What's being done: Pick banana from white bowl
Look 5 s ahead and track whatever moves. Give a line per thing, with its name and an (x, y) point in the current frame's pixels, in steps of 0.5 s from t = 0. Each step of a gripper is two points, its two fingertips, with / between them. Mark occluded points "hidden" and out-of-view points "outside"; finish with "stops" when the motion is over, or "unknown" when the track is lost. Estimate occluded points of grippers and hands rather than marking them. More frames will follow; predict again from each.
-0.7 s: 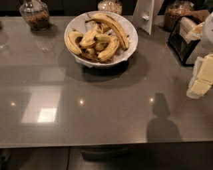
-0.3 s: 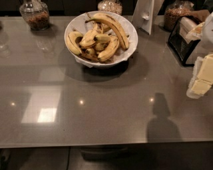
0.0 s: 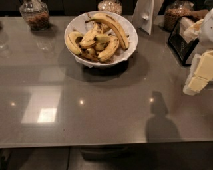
robot gripper with cream fingers: (189, 91)/(185, 34) (168, 75)/(172, 23) (148, 58)/(156, 18) (134, 45)/(145, 16) (132, 41)/(144, 14) (127, 33)/(140, 12) (119, 23)/(131, 7) (114, 25)/(122, 14) (110, 26)/(118, 17) (109, 27)/(116, 19) (110, 26)/(115, 20)

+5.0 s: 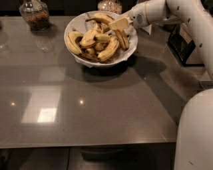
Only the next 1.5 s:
long yellow banana: (113, 25) (113, 25) (114, 22) (115, 18)
robot gripper with cream fingers: (110, 26)/(115, 20) (109, 26)/(115, 20) (110, 23)/(116, 17) (111, 19)/(117, 13)

